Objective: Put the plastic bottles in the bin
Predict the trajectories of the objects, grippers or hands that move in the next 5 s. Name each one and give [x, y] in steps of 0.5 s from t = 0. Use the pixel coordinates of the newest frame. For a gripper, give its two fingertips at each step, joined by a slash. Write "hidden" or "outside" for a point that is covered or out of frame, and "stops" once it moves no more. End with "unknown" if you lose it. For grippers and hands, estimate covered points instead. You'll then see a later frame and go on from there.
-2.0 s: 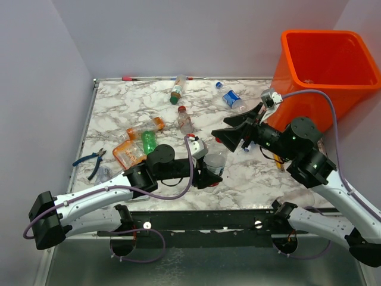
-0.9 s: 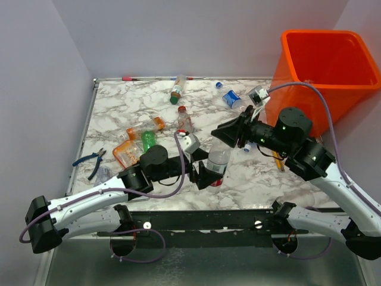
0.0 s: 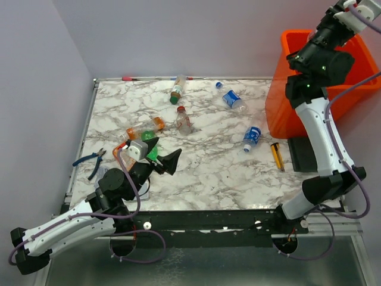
clear bottle with red label: [321, 35] [316, 36] [305, 44] hidden hidden hidden hidden hidden hidden hidden hidden
small clear bottle with red cap: [185, 120] [185, 120] [185, 120] [185, 120] [185, 120] [185, 120] [185, 120] [185, 120] [189, 120] [199, 119] [209, 118]
robot's left gripper: [160, 138]/[181, 149] [157, 140]/[179, 149] [160, 141]/[182, 150] [160, 141]/[182, 150] [160, 143]/[181, 150] [150, 141]/[173, 146] [149, 142]/[172, 147] [149, 142]/[172, 146] [150, 142]/[173, 147] [150, 142]/[173, 146] [190, 141]/[204, 153]
robot's right gripper: outside/[364, 3] [348, 5]/[354, 11] [314, 5]/[334, 22] outside/[361, 5] [227, 66]/[249, 69] [193, 127]/[210, 127] [177, 115]/[194, 116] [178, 119]/[191, 120] [179, 123]/[186, 124] [190, 116]/[196, 116] [208, 119]/[209, 118]

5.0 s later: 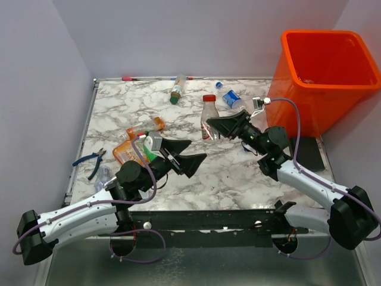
small clear bottle with red cap: [210, 118] [212, 121] [215, 124] [210, 125] [199, 125] [190, 131] [184, 142] [183, 142] [183, 143] [192, 136] [231, 103]
robot's left gripper: [192, 141]/[206, 154] [209, 139]/[219, 154] [216, 139]/[223, 148] [218, 140]/[224, 148] [197, 134]/[206, 145] [181, 138]/[192, 149] [178, 142]/[189, 152] [176, 143]/[186, 153] [177, 143]/[187, 153] [178, 144]/[188, 154] [174, 139]/[192, 157]
robot's right gripper: [208, 119]/[210, 118] [213, 124]/[212, 122] [214, 127]/[212, 124] [213, 132]/[212, 125] [225, 123]/[234, 113] [227, 120]/[240, 114] [204, 125]/[218, 118] [195, 132]/[210, 125] [189, 129]/[202, 122] [190, 128]/[195, 126] [191, 131]/[197, 128]

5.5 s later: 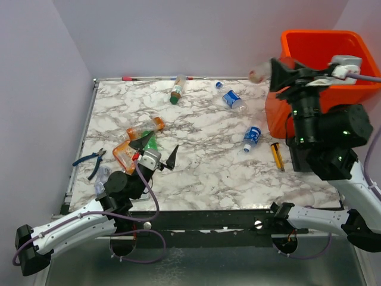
small clear bottle with red cap: [271, 70] [321, 49] hidden [330, 75] [326, 73] hidden hidden hidden hidden hidden hidden
robot's left gripper: [156, 132]/[179, 145] [156, 132]/[179, 144] [154, 132]/[177, 144] [155, 133]/[178, 144] [158, 134]/[180, 146] [158, 134]/[181, 147] [163, 136]/[184, 149] [212, 135]/[229, 150] [237, 145]/[252, 155] [239, 148]/[250, 154] [243, 146]/[249, 149]
robot's right gripper: [272, 58]/[284, 58] [335, 27]/[347, 34] [362, 58]/[369, 67] [347, 59]/[354, 67] [335, 62]/[343, 69] [329, 57]/[340, 67] [292, 35]/[306, 43] [252, 122]/[264, 125] [277, 132]/[288, 136] [281, 135]/[293, 140] [281, 135]/[292, 141]

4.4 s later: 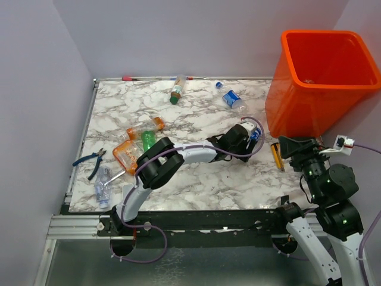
blue-label bottle with white cap: [254, 132] [255, 132] [238, 128] [214, 122] [201, 119] [204, 119] [205, 120] [231, 120] [234, 133] [224, 152] [214, 159]
robot's left gripper: [239, 148]/[250, 155] [243, 146]/[249, 149] [233, 151]/[238, 154] [194, 139]/[200, 144] [187, 142]/[193, 146] [190, 143]/[195, 147] [190, 143]/[196, 148] [190, 139]/[205, 151] [203, 129]/[208, 128] [223, 145]/[222, 141] [231, 154]/[230, 150]
robot's right gripper: [281, 135]/[292, 140] [281, 135]/[292, 141] [278, 137]/[291, 142] [244, 126]/[259, 127] [226, 119]/[232, 119] [211, 108]/[220, 111] [204, 104]/[208, 105] [229, 114]/[238, 103] [216, 151]/[222, 141] [211, 162]/[212, 154] [201, 175]/[199, 168]

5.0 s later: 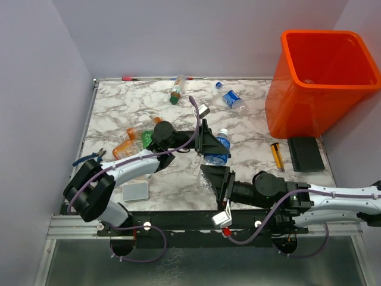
blue-label bottle with white cap: [214, 159] [215, 161] [197, 135] [179, 109] [183, 120] [188, 131] [189, 136] [201, 121] [204, 112] [202, 109] [200, 112]
robot's left gripper: [231, 154]/[229, 150] [232, 153]/[231, 151] [206, 112]/[204, 110] [176, 87]/[182, 89] [188, 105]/[192, 113] [196, 112]/[200, 119] [198, 113]/[204, 123] [180, 103]/[193, 117] [199, 126]/[205, 140] [207, 133]/[210, 140] [205, 134]/[208, 142]
robot's right gripper: [201, 174]/[200, 167] [203, 179]/[199, 167] [192, 181]/[194, 152] [196, 143]/[210, 122] [197, 137]/[200, 126] [192, 142]/[193, 133] [191, 142]/[191, 137] [203, 130]/[205, 125] [205, 121]/[208, 116] [201, 124]/[205, 112] [207, 84]/[217, 74]

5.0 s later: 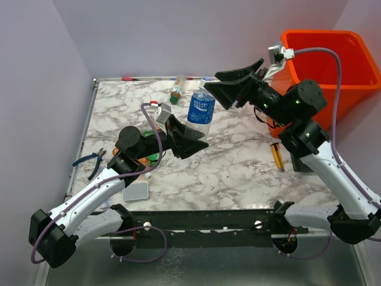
blue-label bottle with white cap: [200, 112] [202, 113] [250, 78] [321, 34] [318, 41] [306, 43] [315, 51] hidden hidden [330, 70] [330, 70]
robot's left gripper: [205, 134]/[208, 142] [202, 137]/[206, 147] [170, 117]/[188, 129] [155, 130]/[176, 136] [148, 129]/[169, 132] [149, 130]/[171, 133] [150, 130]/[172, 134] [150, 130]/[171, 134] [151, 131]/[173, 135] [150, 131]/[172, 135] [148, 130]/[170, 130]
robot's right gripper: [205, 84]/[215, 74] [199, 90]/[201, 88] [264, 45]/[272, 44] [352, 8]/[359, 14] [329, 21]/[336, 25] [314, 29]/[318, 31] [327, 33]/[333, 36] [360, 43]/[366, 47] [347, 21]/[367, 40] [226, 30]/[256, 33] [215, 114]/[236, 117]

